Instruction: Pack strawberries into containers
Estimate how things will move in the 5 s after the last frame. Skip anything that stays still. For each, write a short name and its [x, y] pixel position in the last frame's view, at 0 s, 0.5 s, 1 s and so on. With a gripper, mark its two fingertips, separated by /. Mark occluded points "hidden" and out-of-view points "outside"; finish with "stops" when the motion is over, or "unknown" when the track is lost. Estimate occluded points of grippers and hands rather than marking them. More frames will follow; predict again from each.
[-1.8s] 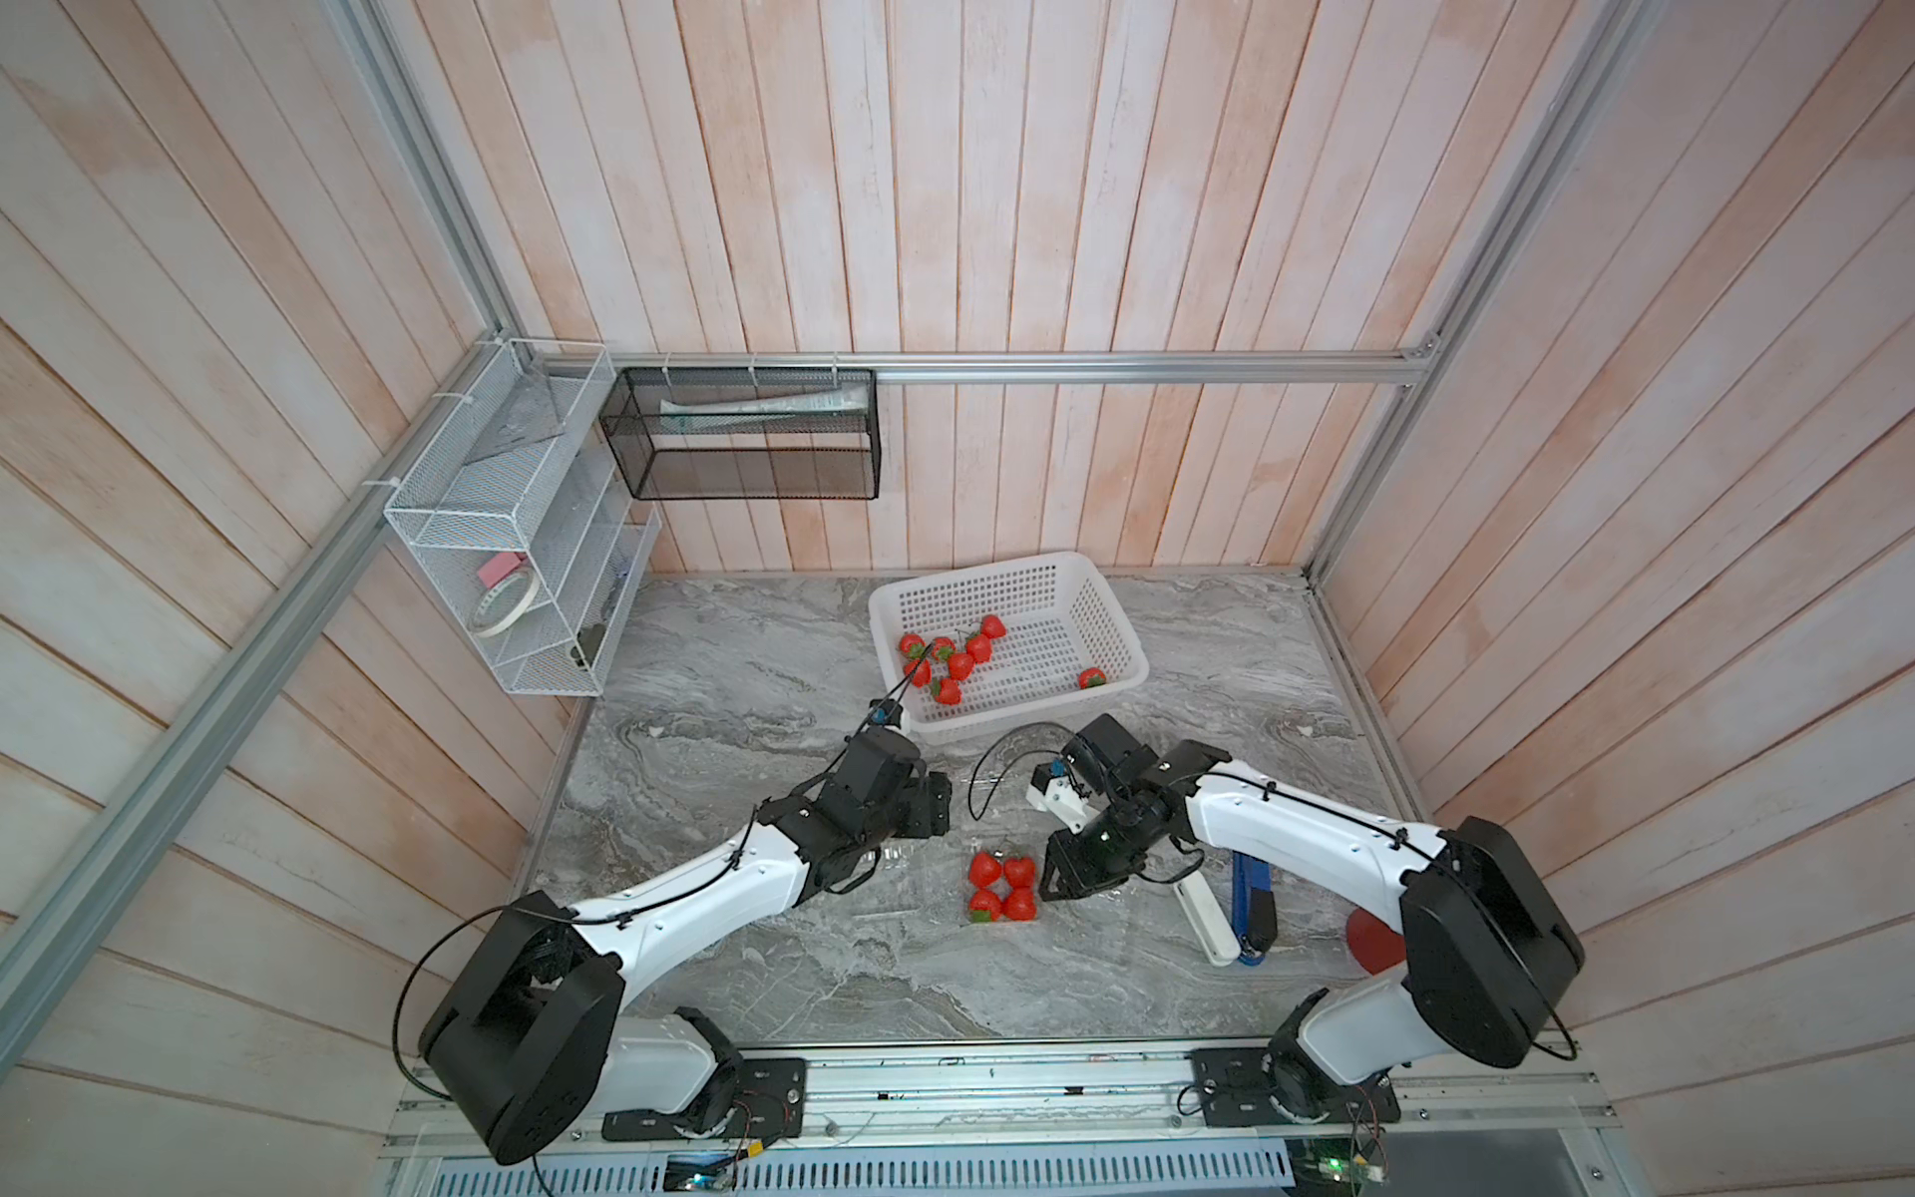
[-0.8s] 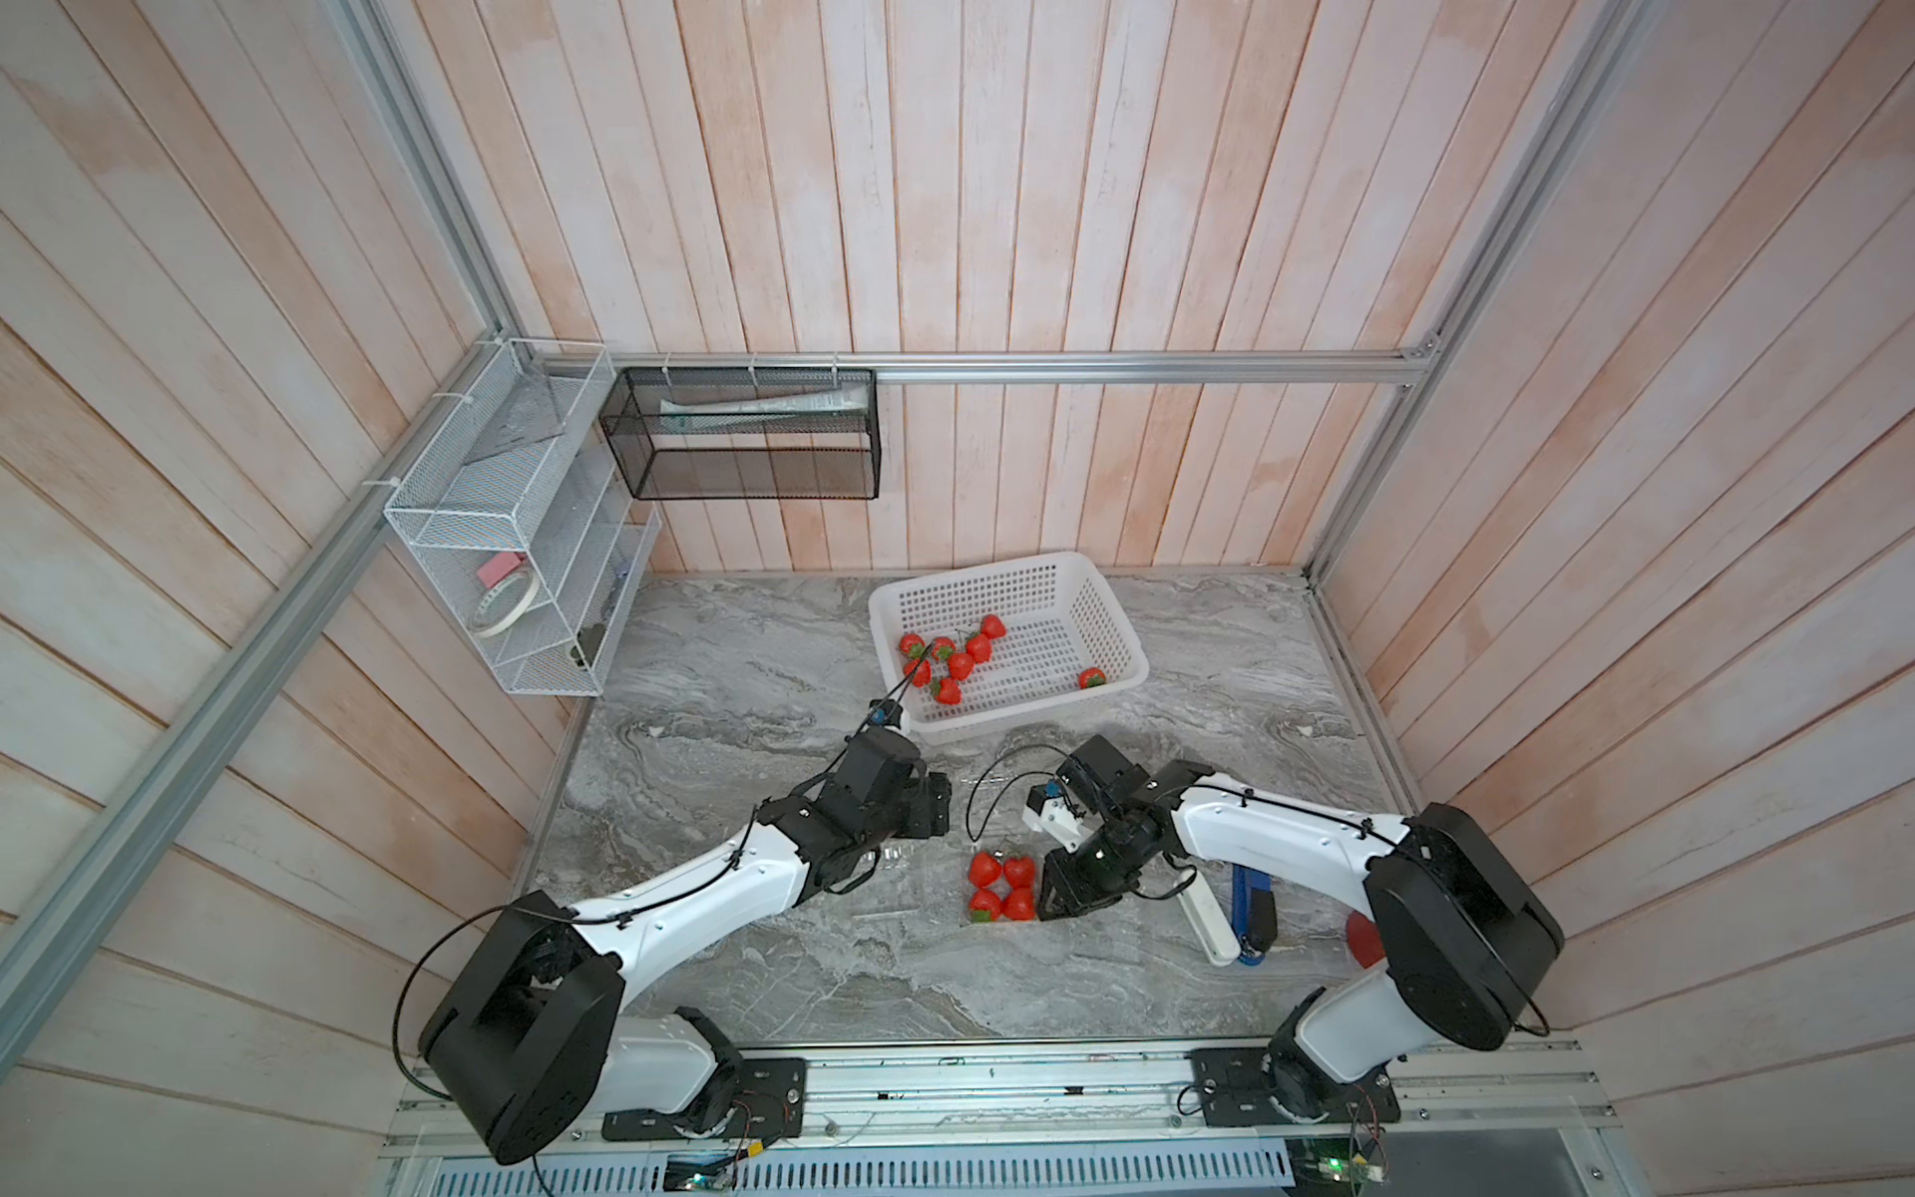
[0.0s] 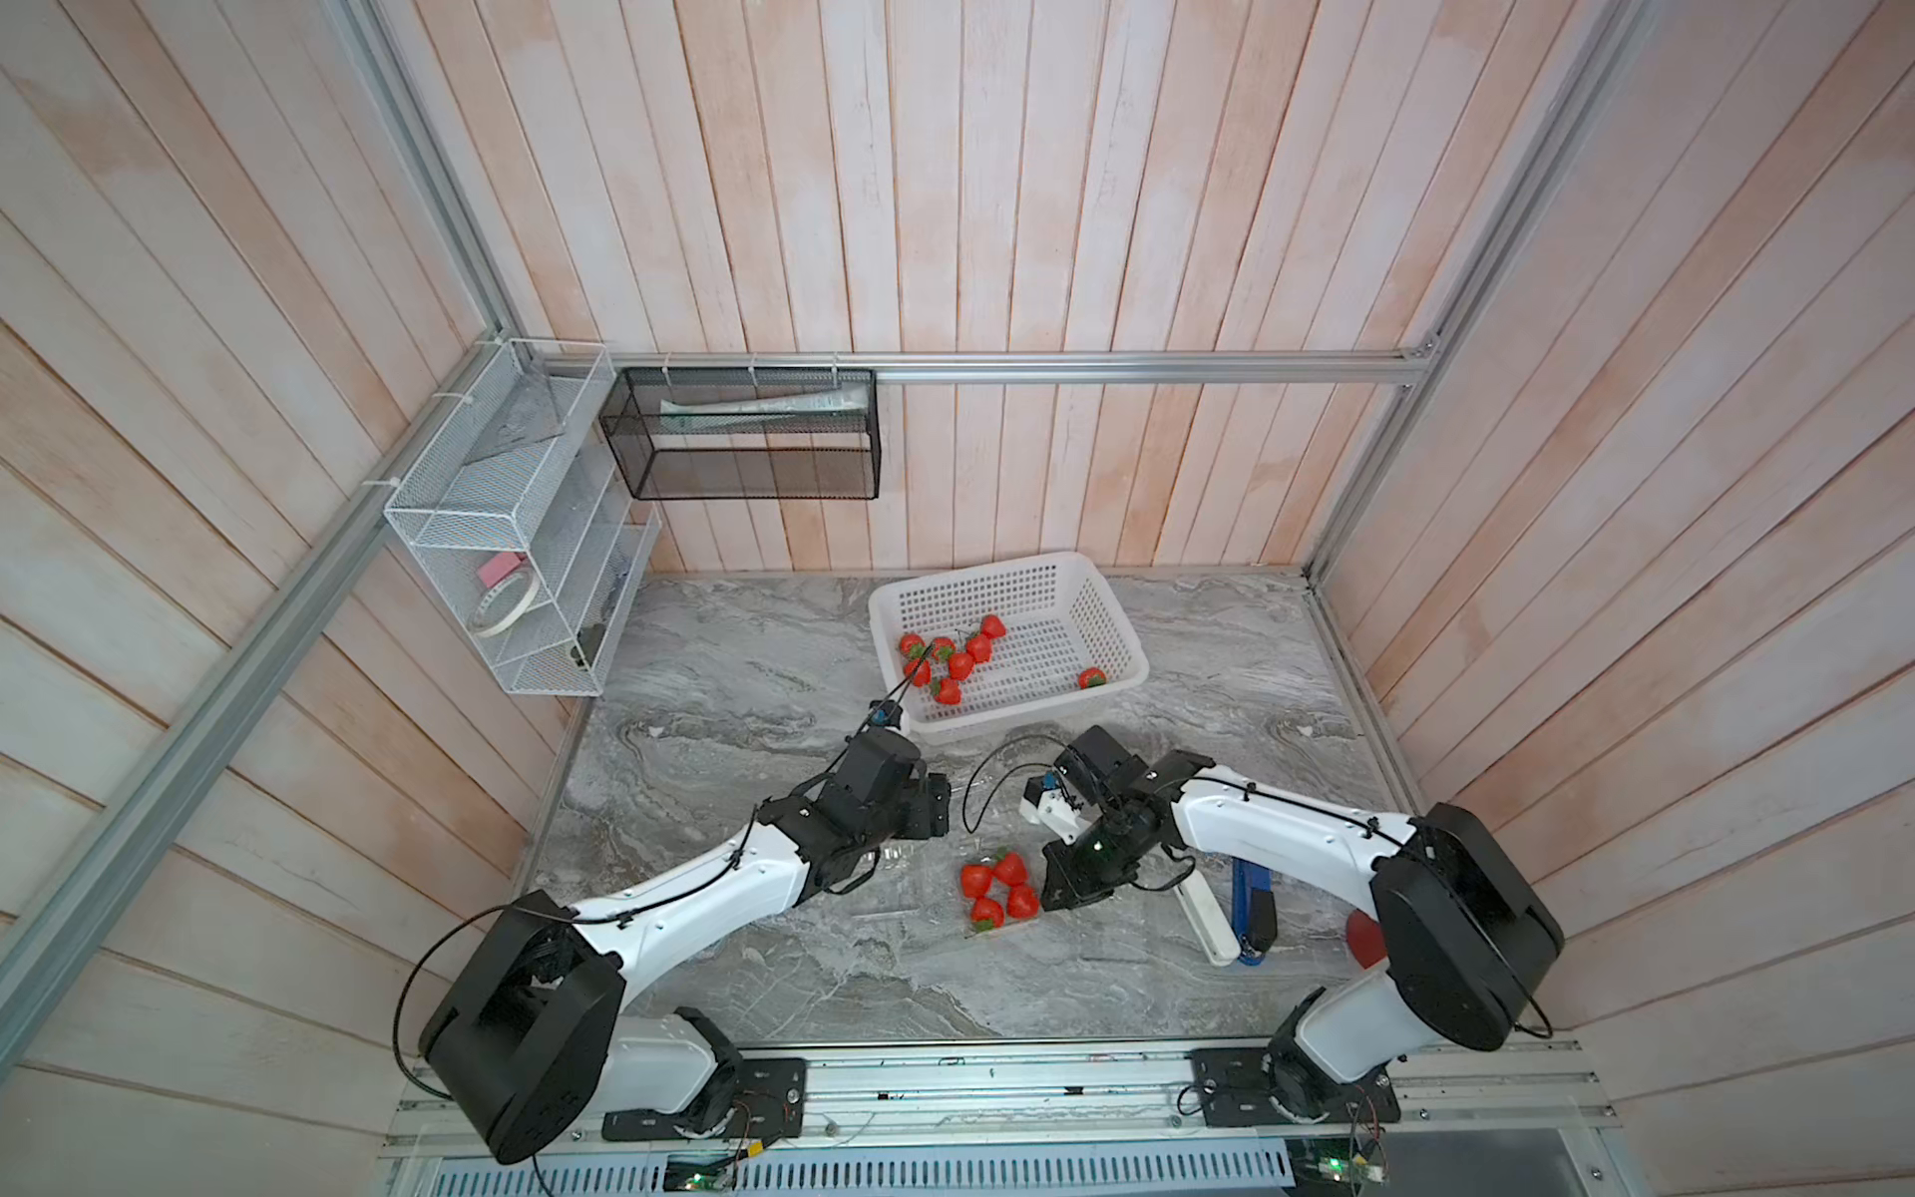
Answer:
robot's right gripper: [1044, 905]/[1046, 904] [1030, 889]/[1032, 888] [1036, 888]/[1038, 887] [995, 873]/[1011, 862] [1046, 826]/[1046, 826] [1054, 899]/[1054, 899] [1051, 895]/[1051, 895] [1030, 858]/[1031, 858] [1029, 858]/[1030, 858] [1030, 889]/[1031, 888] [1010, 873]/[1011, 873]

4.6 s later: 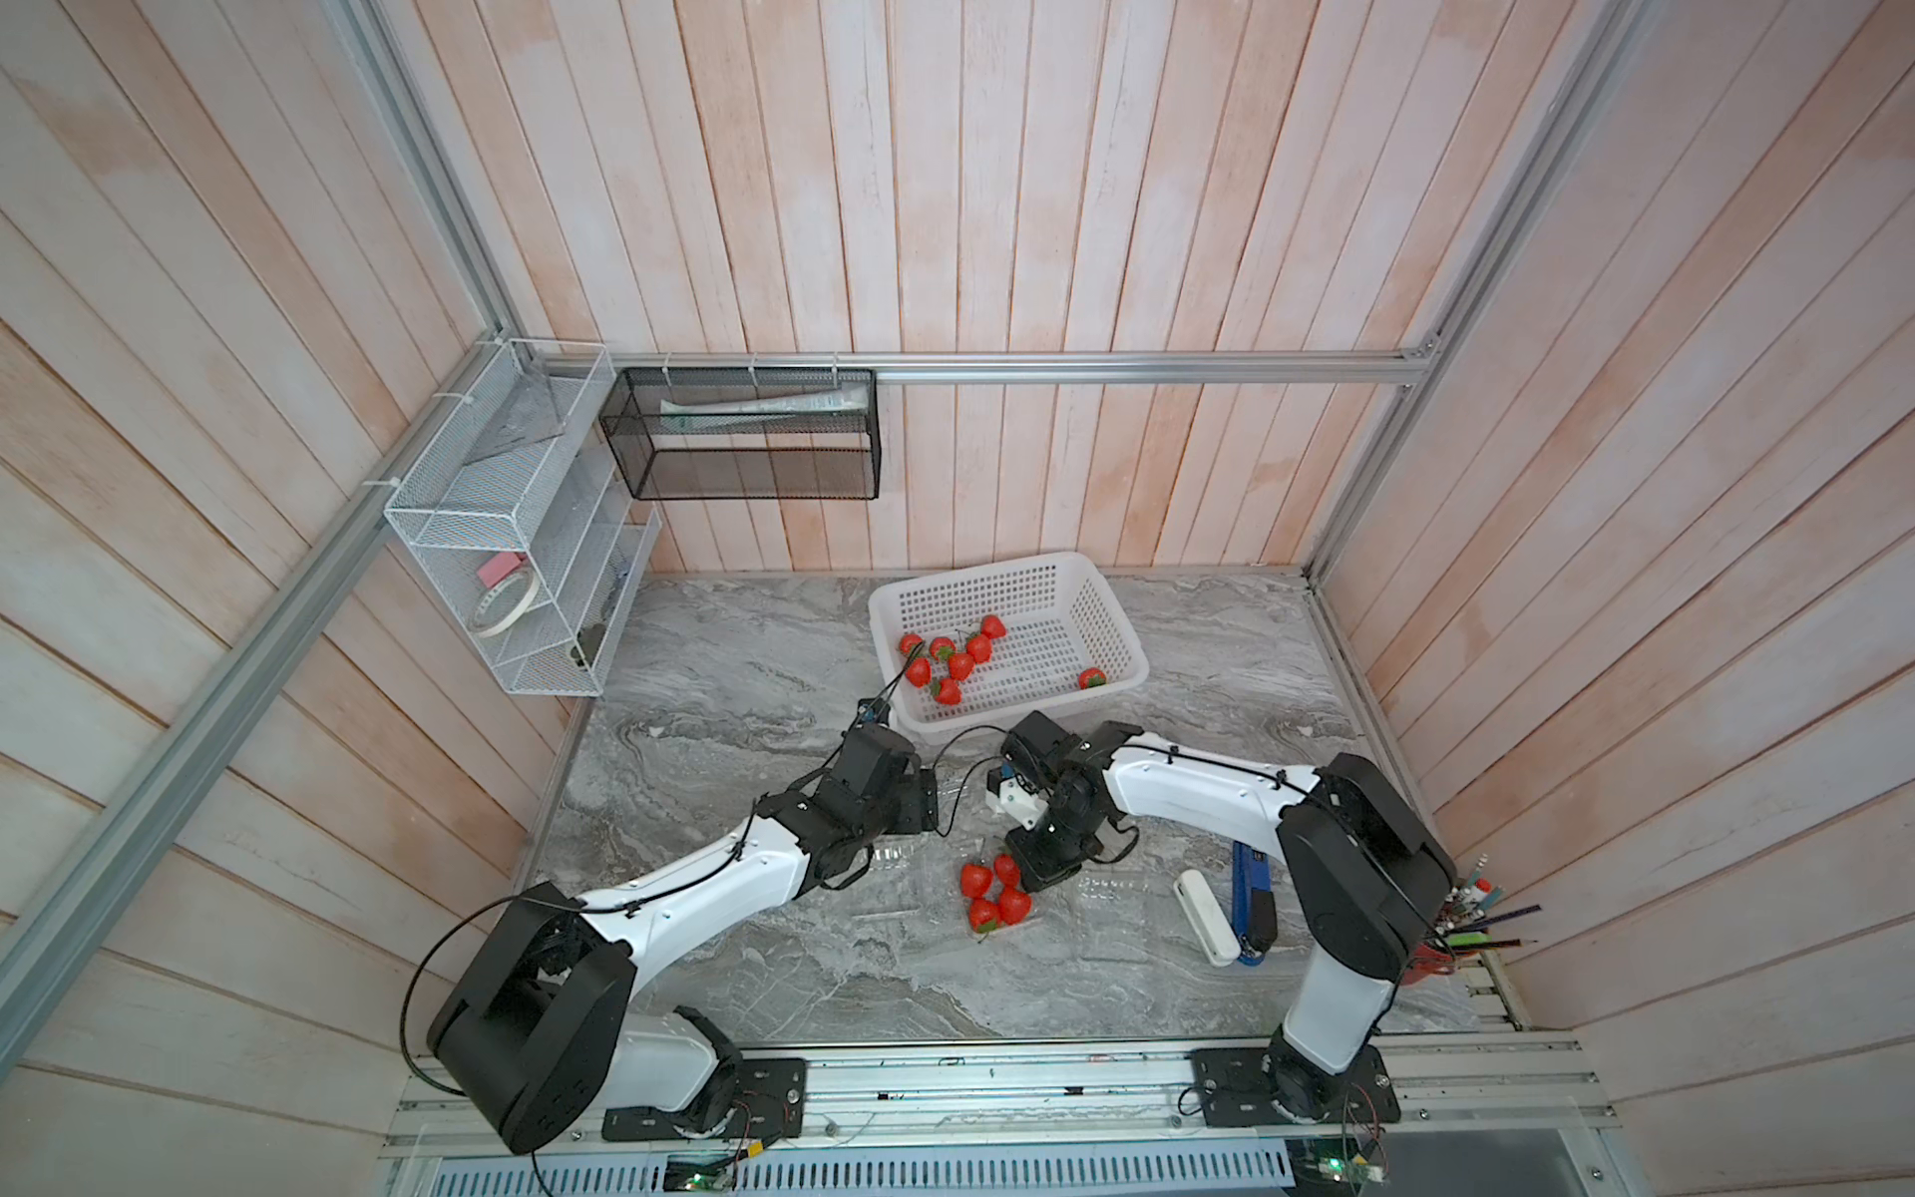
robot's left gripper: [875, 788]/[933, 787] [874, 787]/[932, 786] [874, 787]/[932, 786] [861, 783]/[925, 779] [862, 784]/[926, 780] [864, 785]/[927, 781] [888, 720]/[946, 715] [873, 715]/[932, 708] [857, 763]/[915, 753] [868, 772]/[924, 761] [893, 783]/[948, 774]
robot's right gripper: [1026, 887]/[1026, 886] [1009, 873]/[1009, 873] [1014, 759]/[1024, 757] [981, 761]/[1003, 759] [972, 783]/[992, 781] [991, 795]/[1013, 790] [1011, 825]/[1031, 822] [986, 800]/[1003, 799] [984, 792]/[989, 792] [1000, 795]/[1000, 795] [1006, 786]/[1007, 786]

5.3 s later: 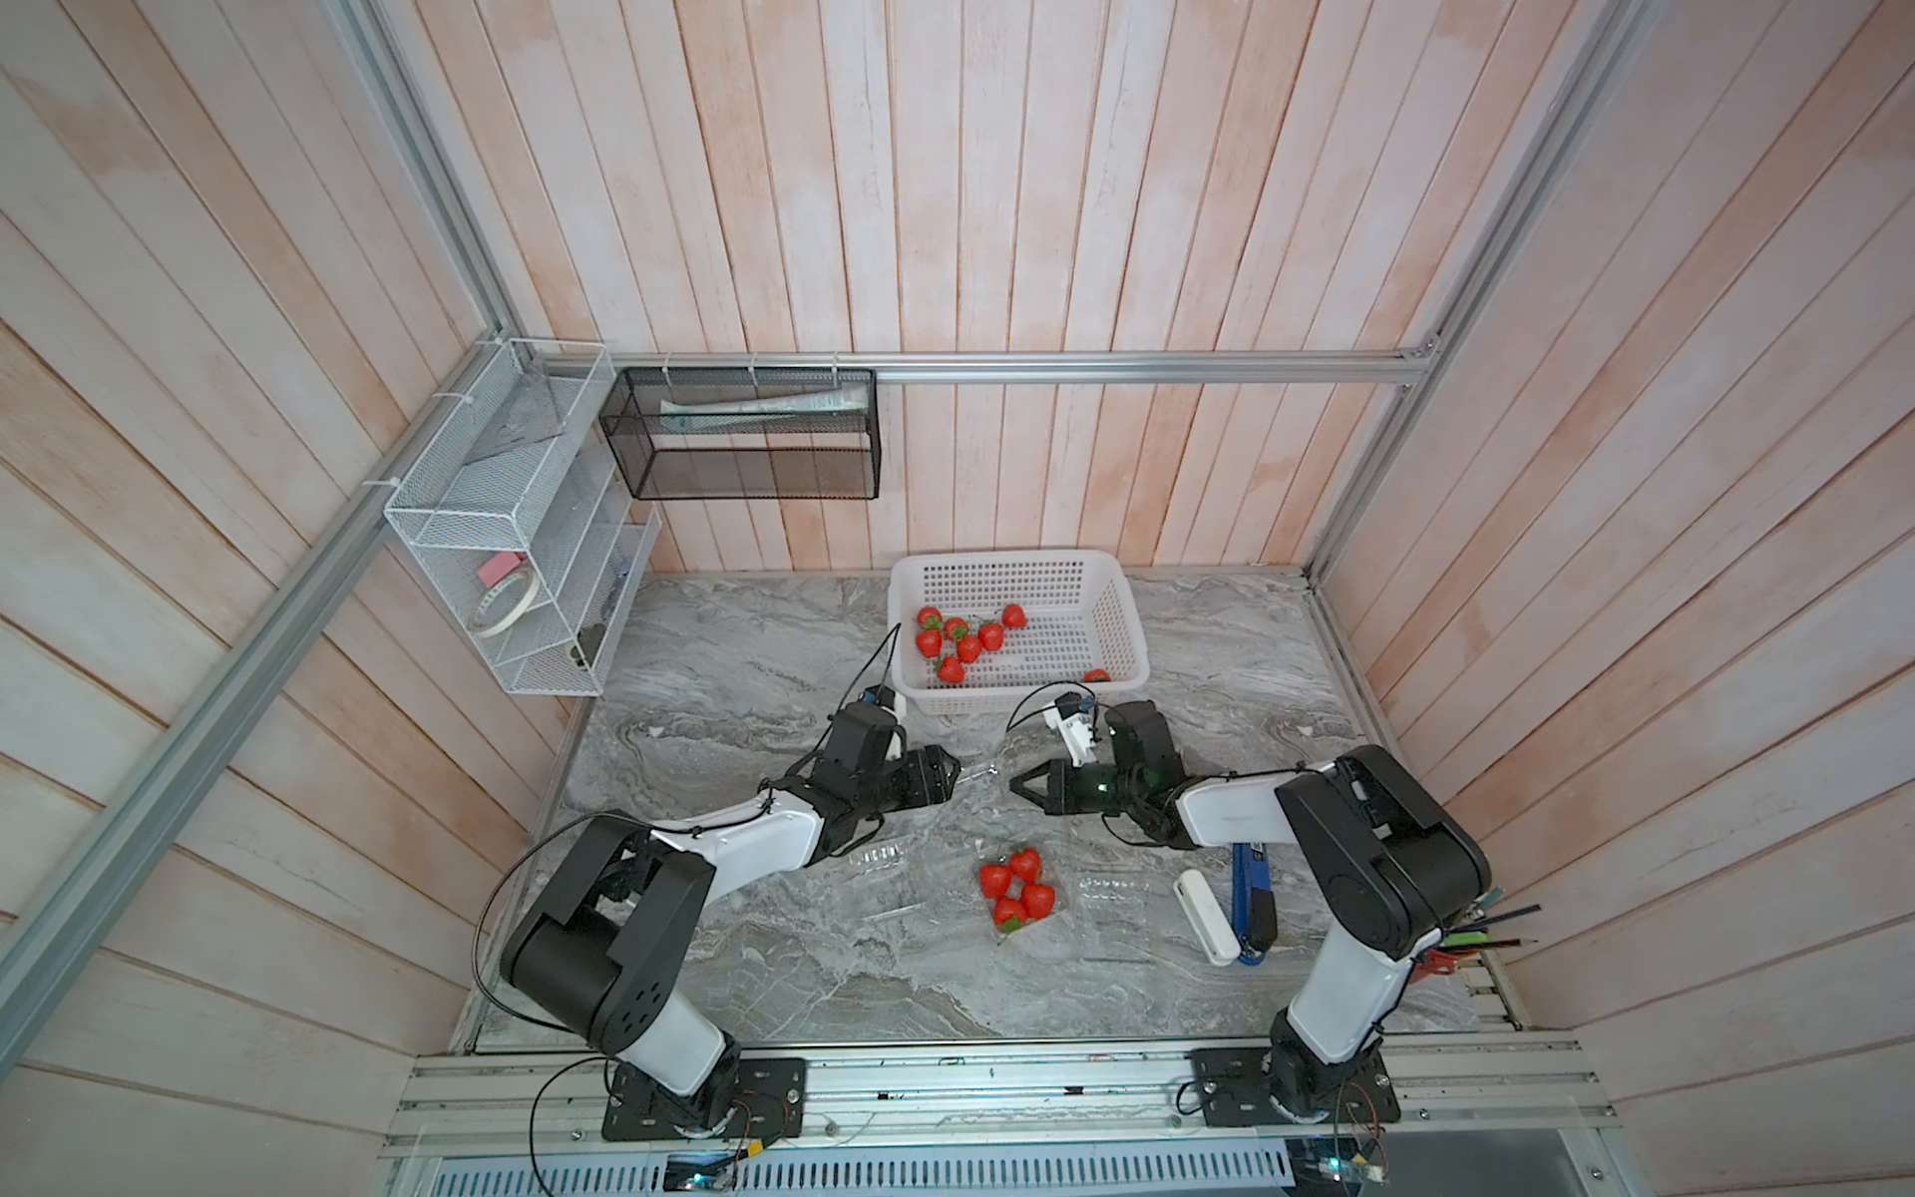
clear clamshell with strawberries: [1014, 886] [1016, 884] [1018, 887] [1019, 880] [1017, 860] [1015, 839] [1010, 830] [1006, 829] [1004, 825] stops
robot's left gripper: [913, 776]/[959, 768] [935, 769]/[967, 761] [946, 772]/[963, 767] [946, 772]/[954, 770] [935, 773]/[944, 771] [915, 765]/[924, 763] [897, 767]/[906, 765] [895, 765]/[904, 764] [897, 763]/[906, 762] [903, 764]/[918, 762] [921, 768]/[936, 765]
robot's right gripper: [1011, 785]/[1012, 785] [1011, 778]/[1011, 778] [1012, 778]/[1012, 778] [1012, 779]/[1013, 779] [1006, 776]/[1017, 776] [1018, 764]/[1029, 764] [1036, 833]/[1045, 833] [1044, 854]/[1056, 856] [1034, 845]/[1045, 847] [1029, 835]/[1039, 837] [1027, 825]/[1036, 828]

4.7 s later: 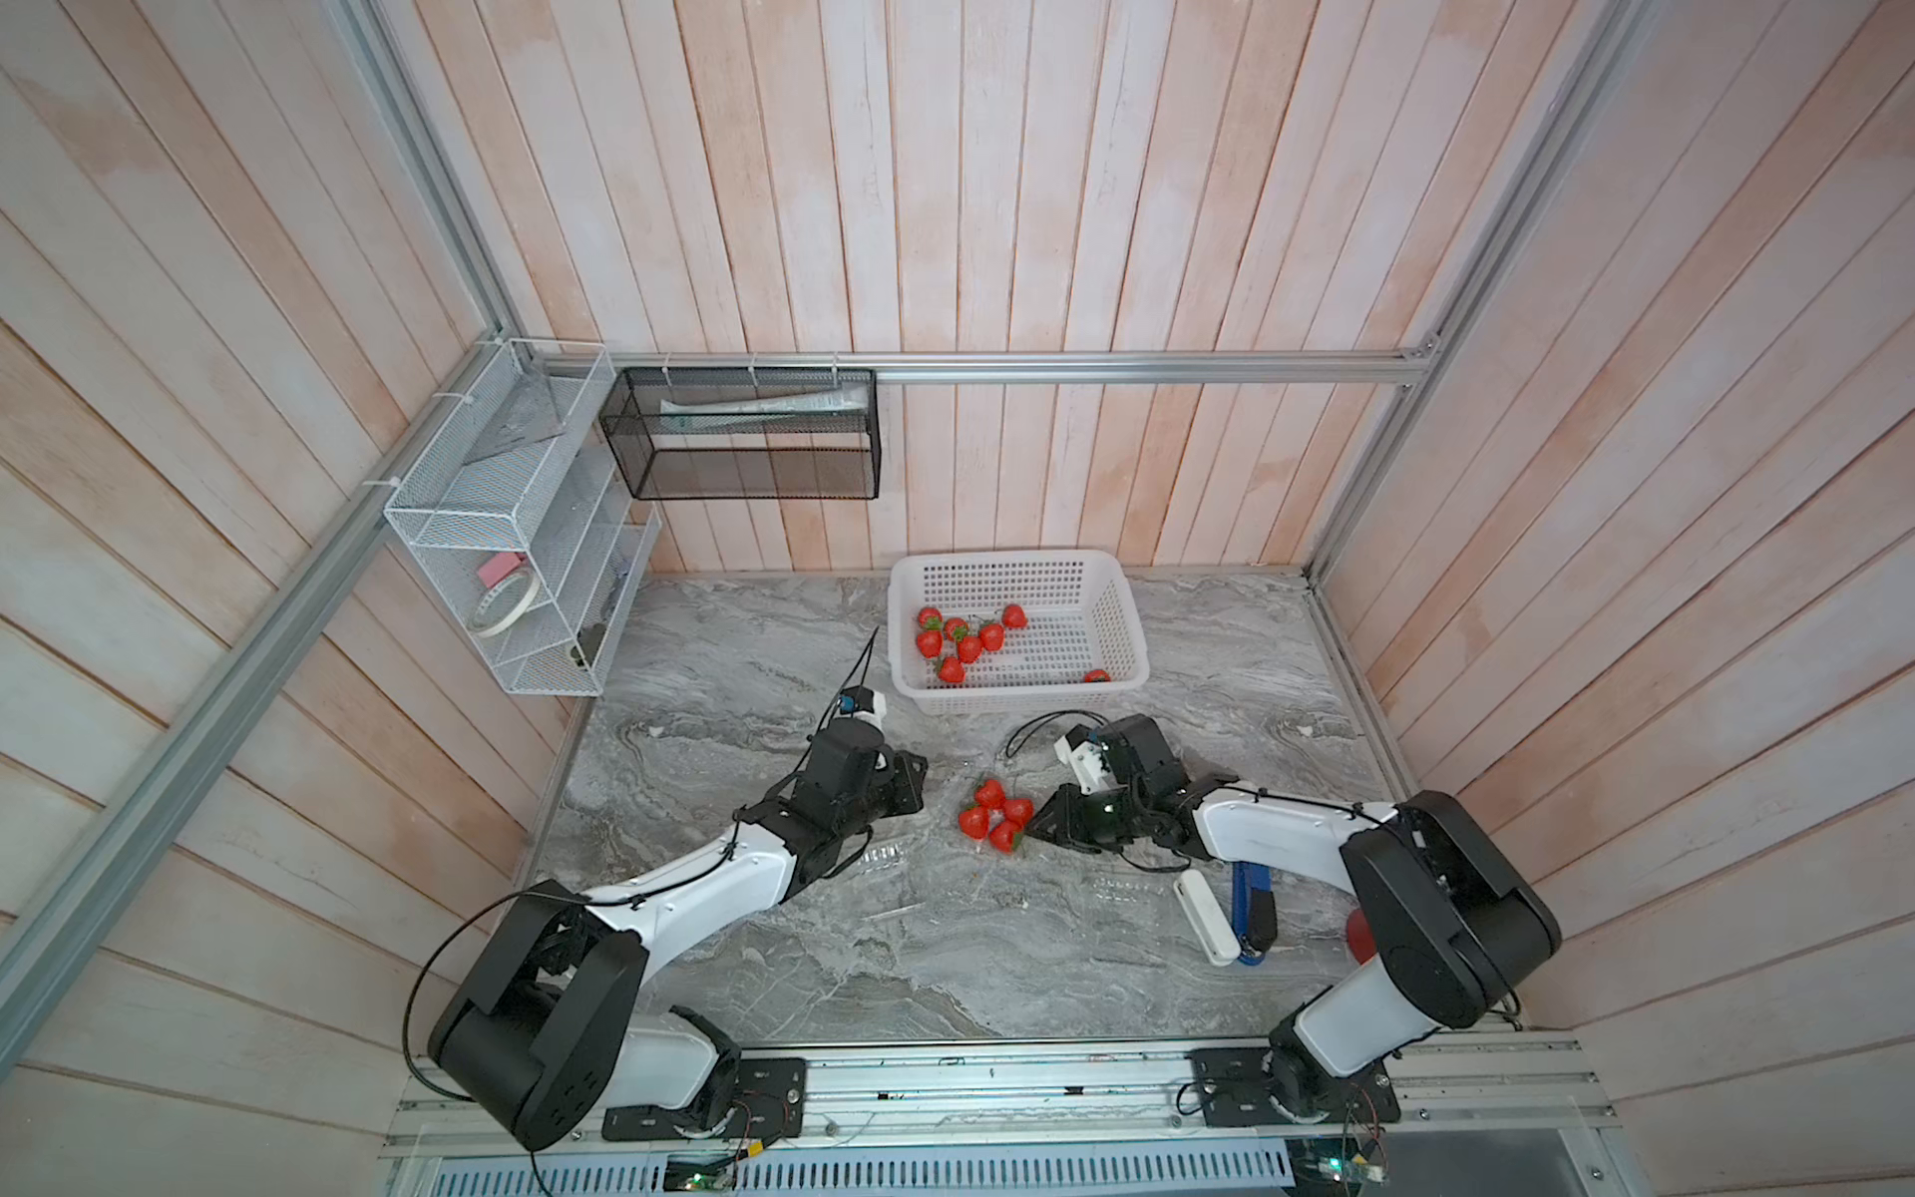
robot's left gripper: [911, 767]/[926, 764] [927, 769]/[941, 766] [940, 778]/[968, 773] [963, 788]/[989, 783] [972, 807]/[992, 802] [977, 803]/[996, 799] stops
robot's right gripper: [1027, 828]/[1037, 831] [1028, 827]/[1037, 829] [1027, 822]/[1036, 825] [1028, 822]/[1037, 824] [1027, 823]/[1038, 826] [1034, 826]/[1049, 830] [1042, 795]/[1062, 803] [1028, 793]/[1046, 803] stops

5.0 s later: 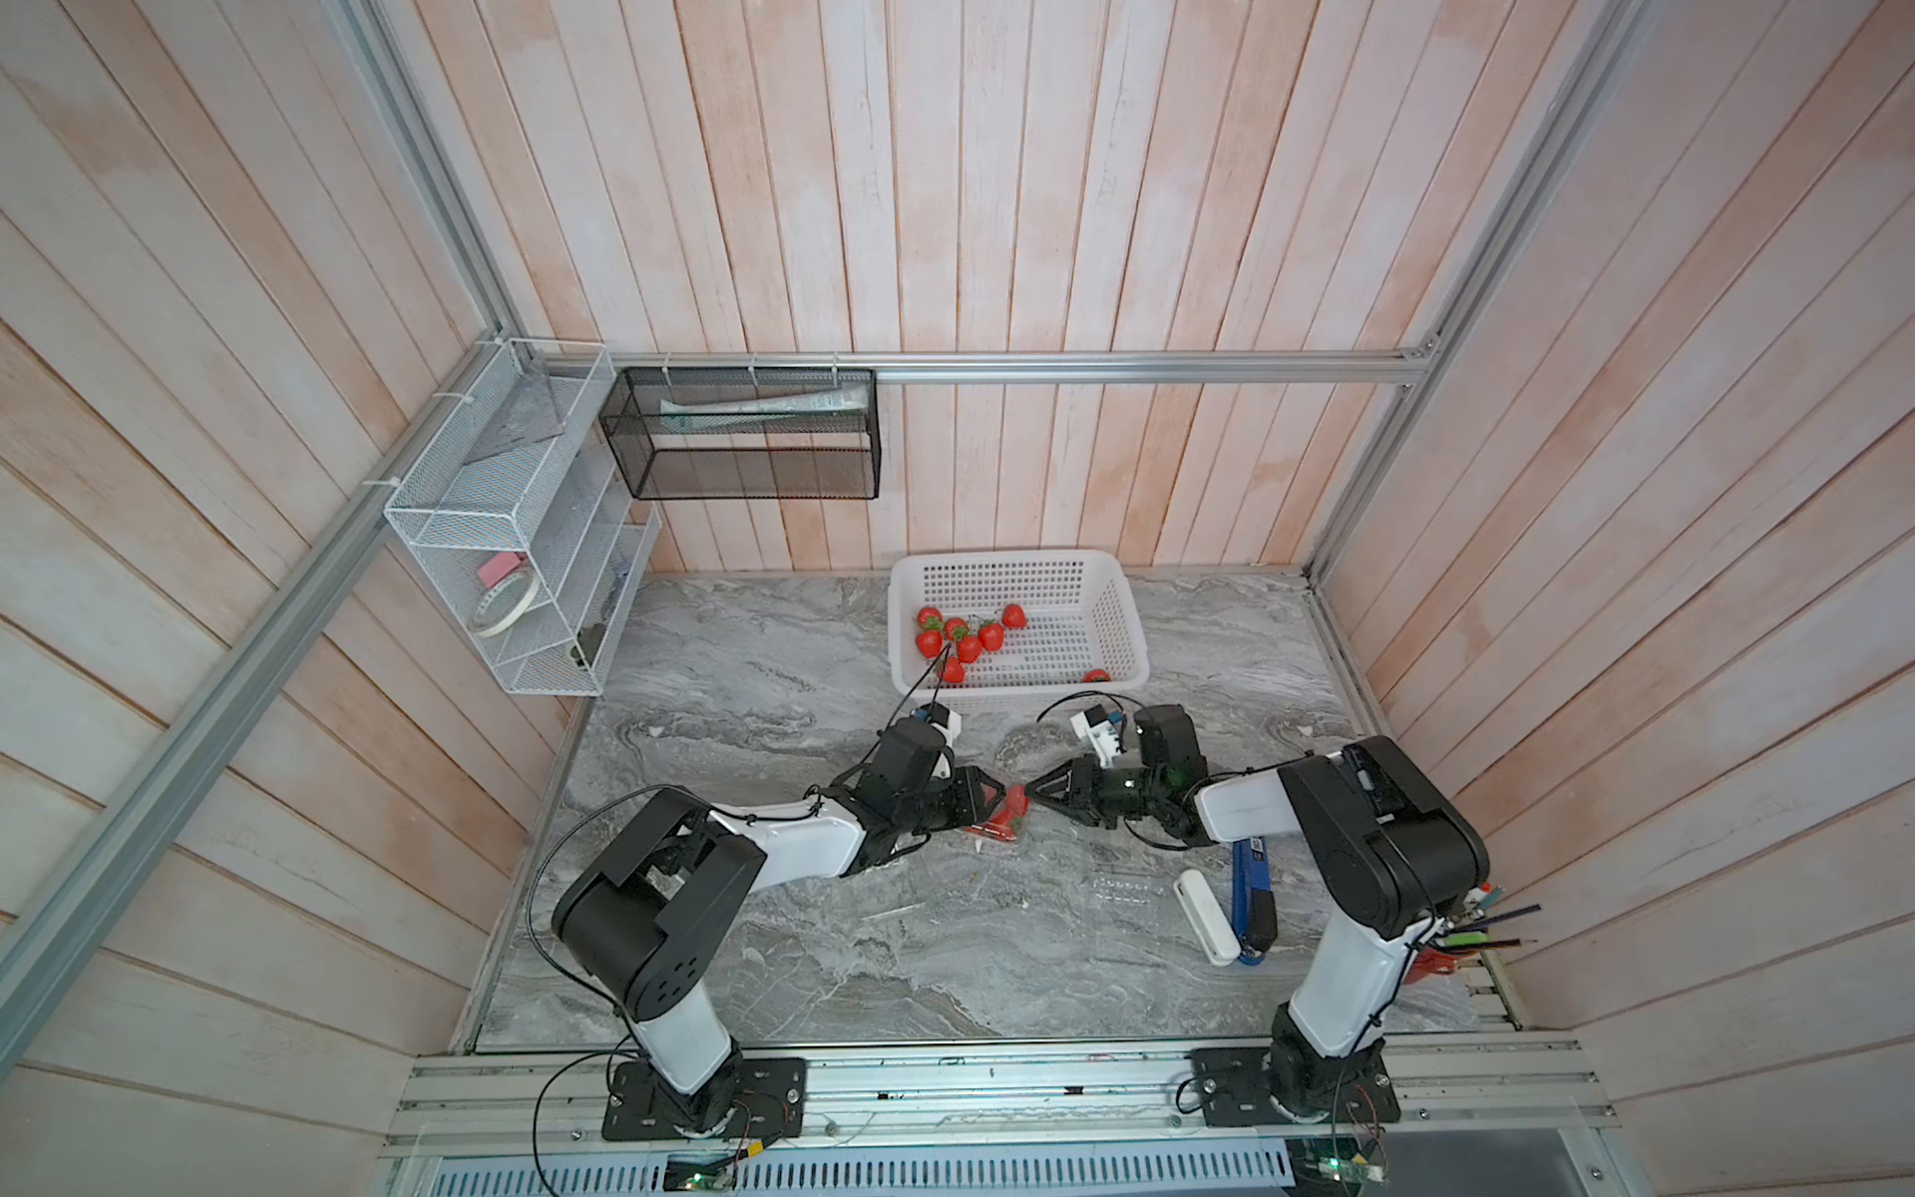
robot's right gripper: [1026, 790]/[1034, 797] [1028, 790]/[1032, 795] [1026, 790]/[1035, 799] [1032, 799]/[1046, 811] [1015, 868]/[1038, 881] [1001, 845]/[1018, 860] [1001, 844]/[1012, 856] [1002, 846]/[1009, 853] [1002, 848]/[1007, 852] [1013, 838]/[1023, 851] [1022, 826]/[1032, 838]

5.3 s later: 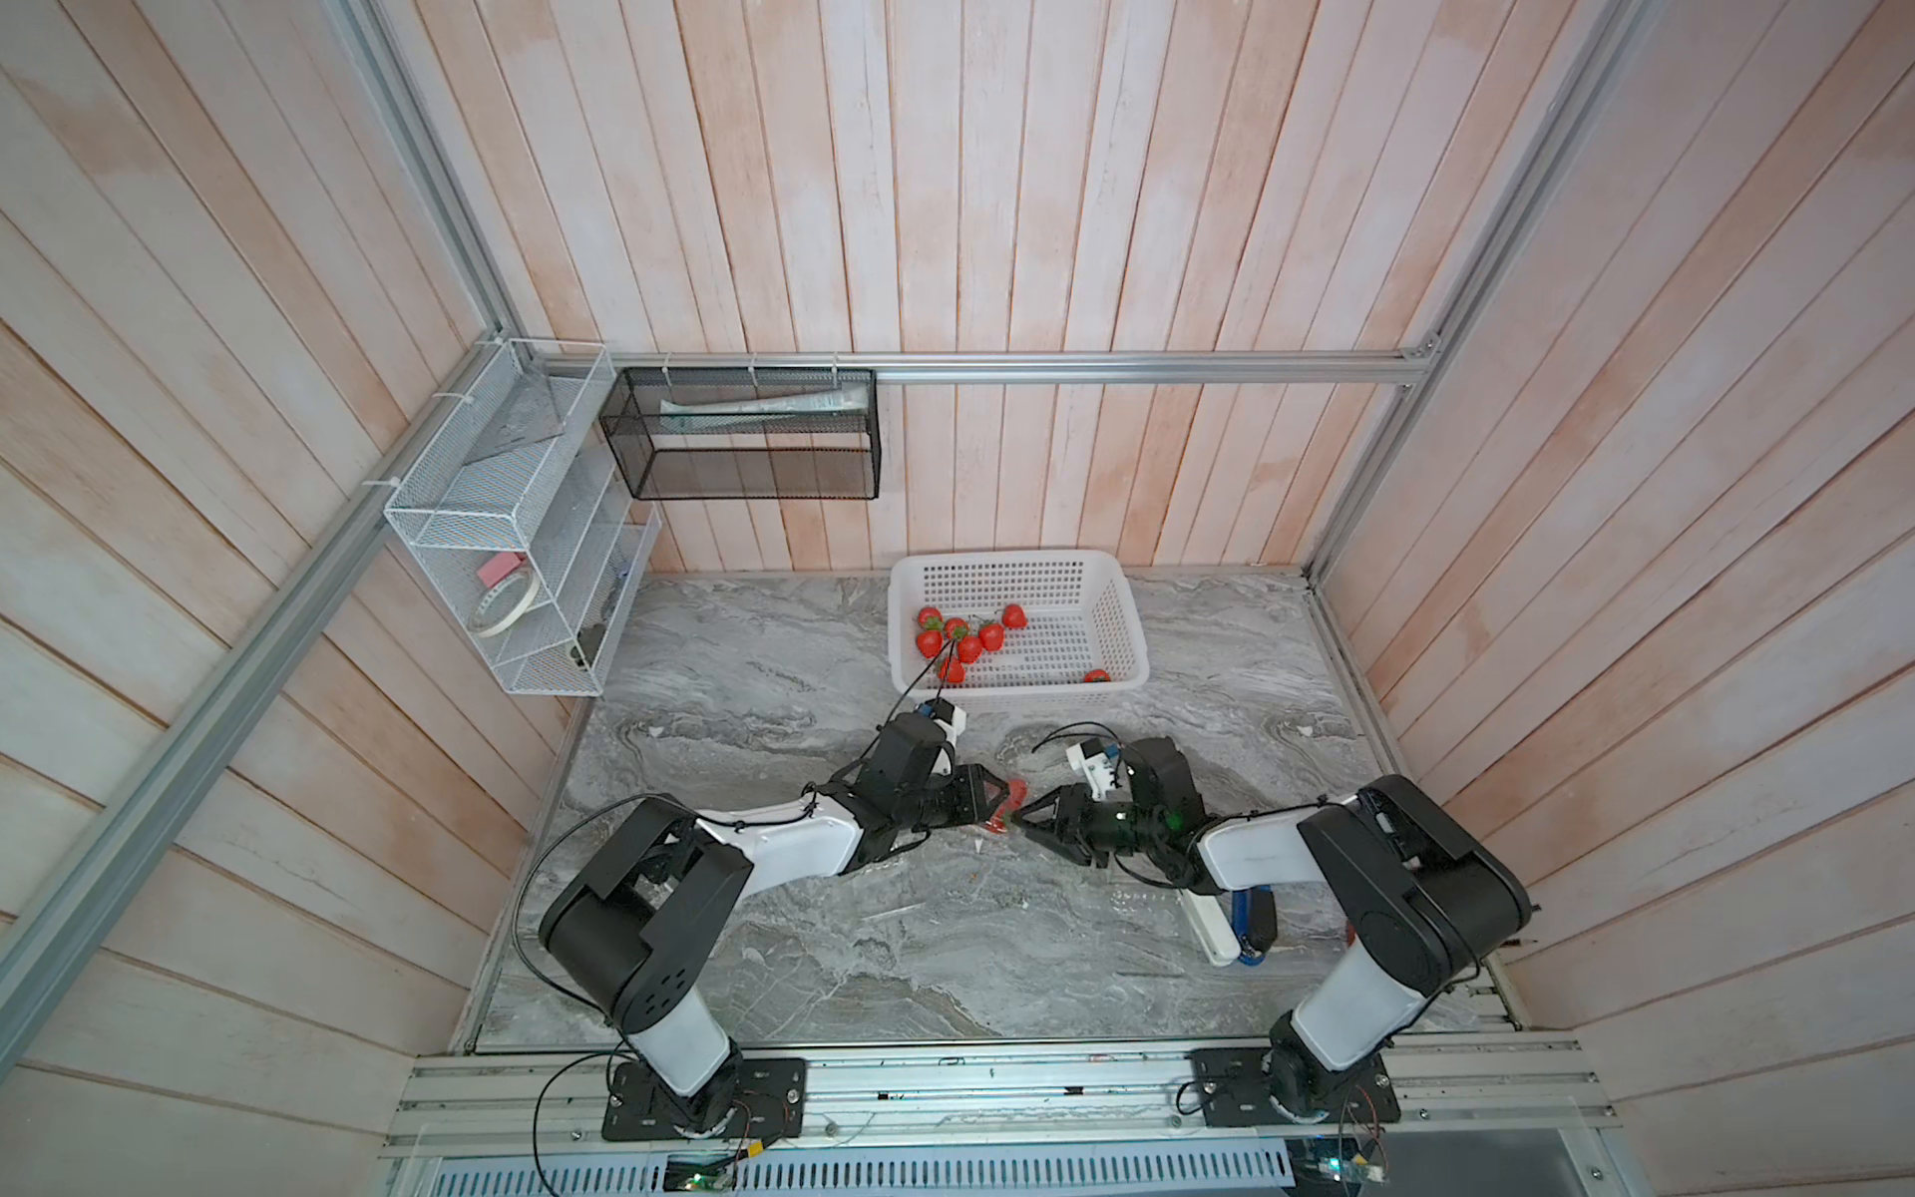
robot's left gripper: [987, 793]/[1008, 790] [947, 773]/[984, 770] [950, 796]/[983, 791] [953, 807]/[985, 801] [954, 780]/[985, 776] stops

